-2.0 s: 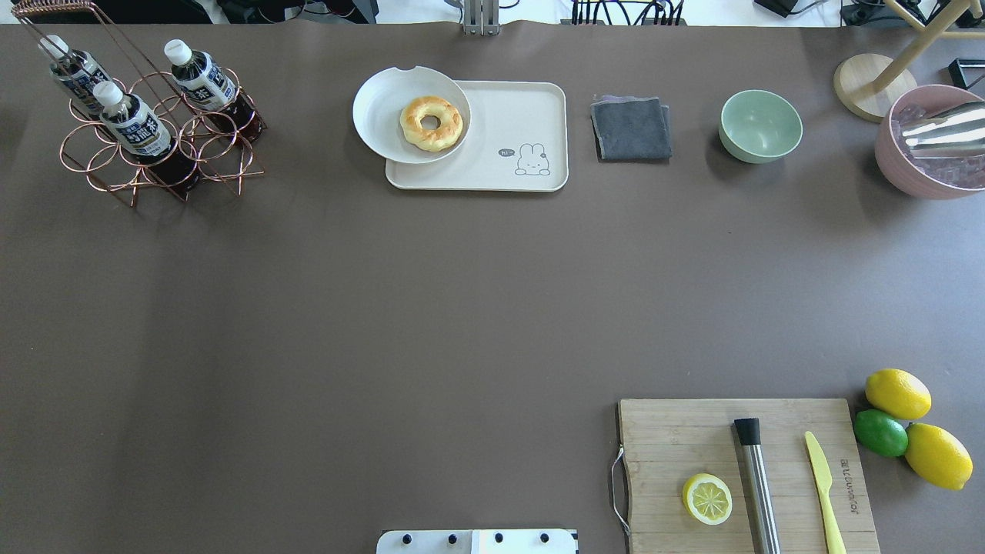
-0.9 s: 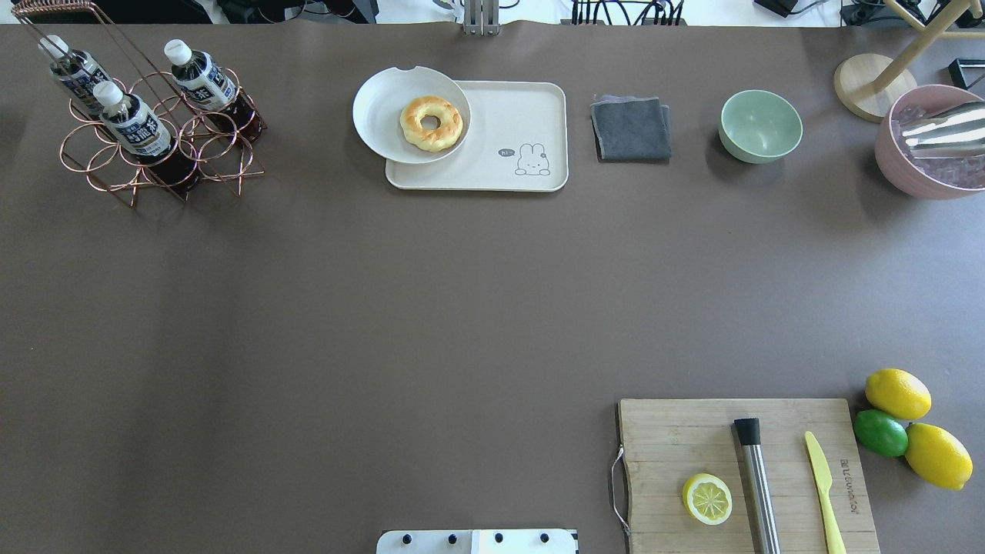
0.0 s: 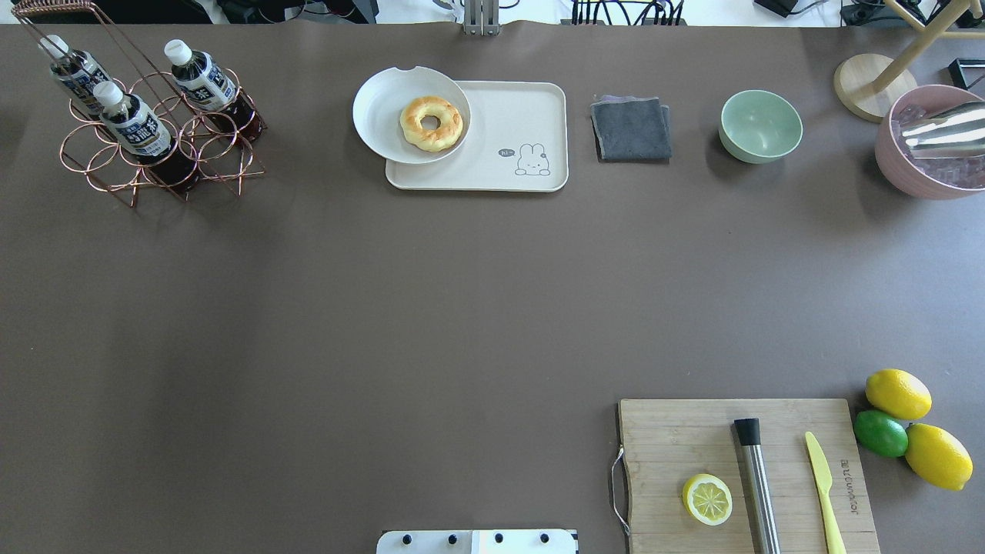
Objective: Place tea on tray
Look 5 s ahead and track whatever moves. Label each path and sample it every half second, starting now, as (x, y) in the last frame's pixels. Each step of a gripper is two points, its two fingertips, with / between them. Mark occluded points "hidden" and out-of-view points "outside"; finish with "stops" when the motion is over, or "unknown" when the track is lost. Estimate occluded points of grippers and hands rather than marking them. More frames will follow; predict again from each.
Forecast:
dark tea bottle with white cap: (149, 140) (149, 140) (149, 140) (149, 140) (149, 140) (149, 140) (149, 140) (148, 138) (144, 133) (141, 127) (124, 107)
robot's left gripper: outside outside/(25, 117) (43, 85)/(105, 91) (87, 100)/(148, 108) (90, 95)/(149, 106) (94, 89)/(152, 99) (84, 82)/(143, 92) (84, 83)/(142, 92) (106, 84)/(131, 88) (101, 71)/(123, 75) (68, 37)/(92, 40)

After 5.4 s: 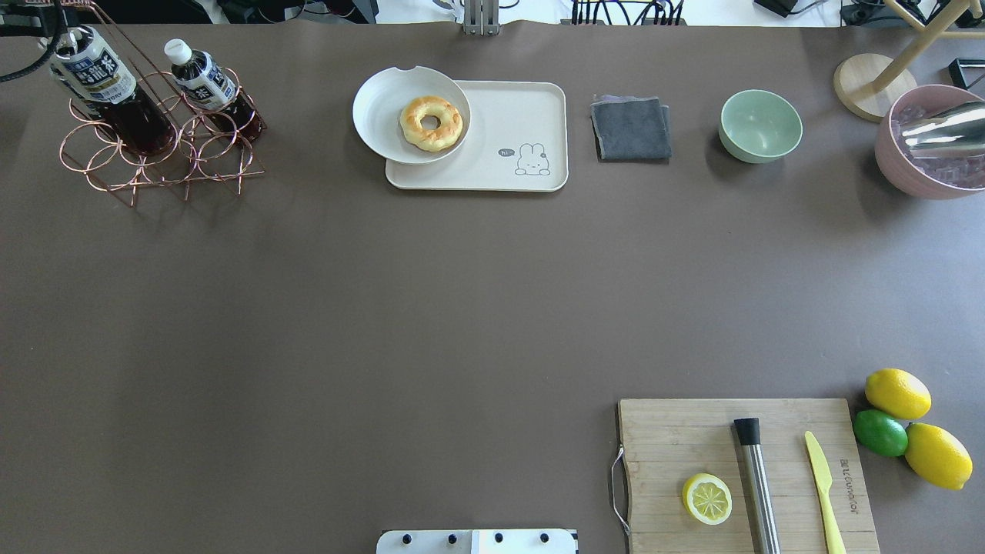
dark tea bottle with white cap: (111, 91) (141, 74) (288, 129) (366, 191) (444, 252) (488, 286) stops
robot's left gripper: (49, 8)/(74, 12) outside (261, 56)/(284, 63) (428, 174)/(452, 183) (474, 227)/(497, 237) (476, 234)/(499, 243) (469, 223)/(513, 239) (412, 177)/(482, 194) (213, 161)/(273, 174) outside/(16, 201) outside
robot's right gripper: outside outside outside outside outside outside outside outside outside (969, 171)/outside (799, 122)/(850, 117)

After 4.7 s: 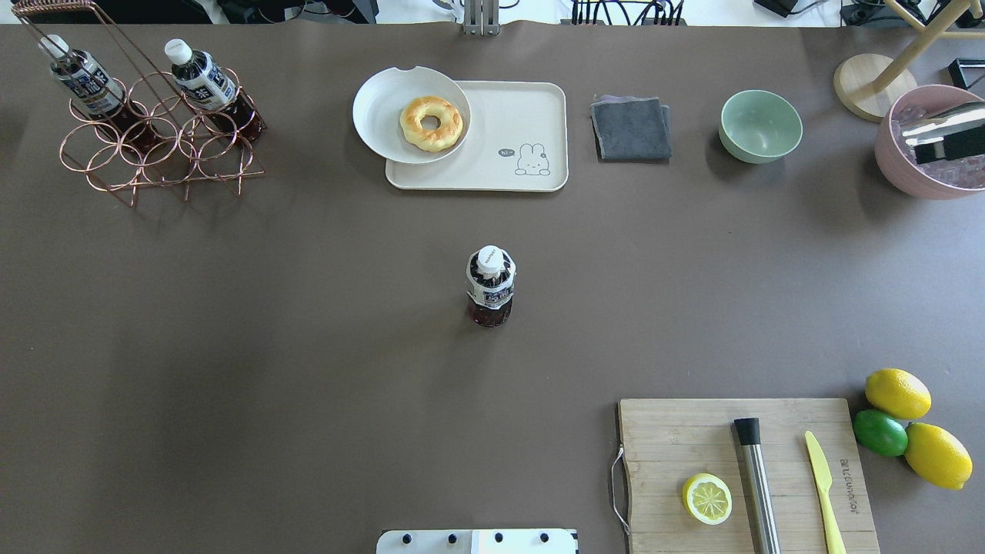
dark tea bottle with white cap: (491, 286) (491, 286) (491, 286) (491, 286) hidden hidden hidden hidden hidden hidden (522, 126)
robot's right gripper: (925, 158)/(977, 147) (707, 114)/(762, 112) (516, 154)/(591, 151) (451, 212)/(525, 207) (441, 249)/(508, 242) (453, 255)/(513, 249) (459, 255)/(509, 250) (469, 257)/(510, 252) (473, 256)/(499, 253) (490, 197)/(516, 195) (508, 79)/(533, 78)

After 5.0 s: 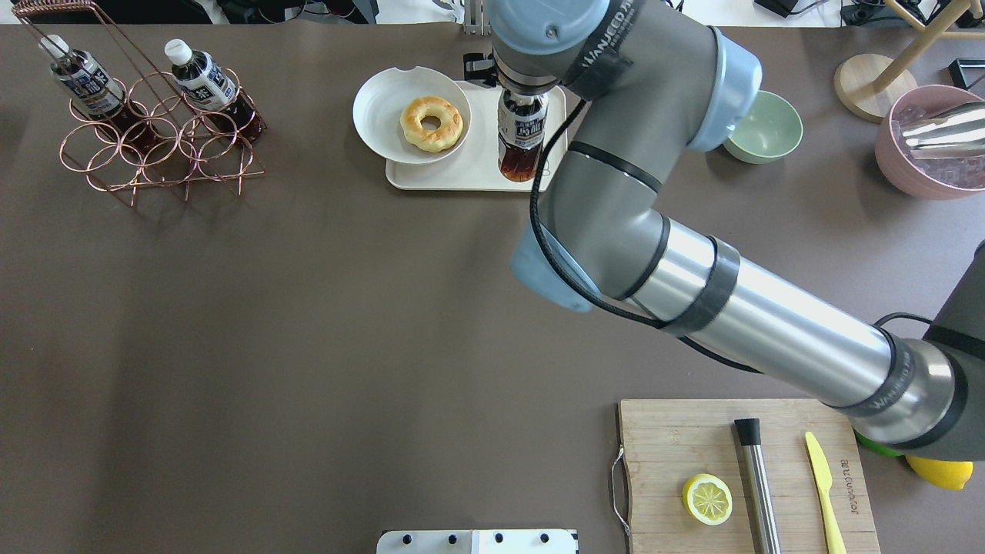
dark tea bottle with white cap: (522, 128) (520, 106) (519, 93) stops
robot's right gripper: (510, 85)/(535, 84) (502, 49)/(523, 48) (507, 49)/(528, 49) (504, 54)/(528, 54) (492, 27)/(553, 32) (578, 14)/(648, 22) (754, 132)/(824, 135) (928, 211)/outside outside outside outside

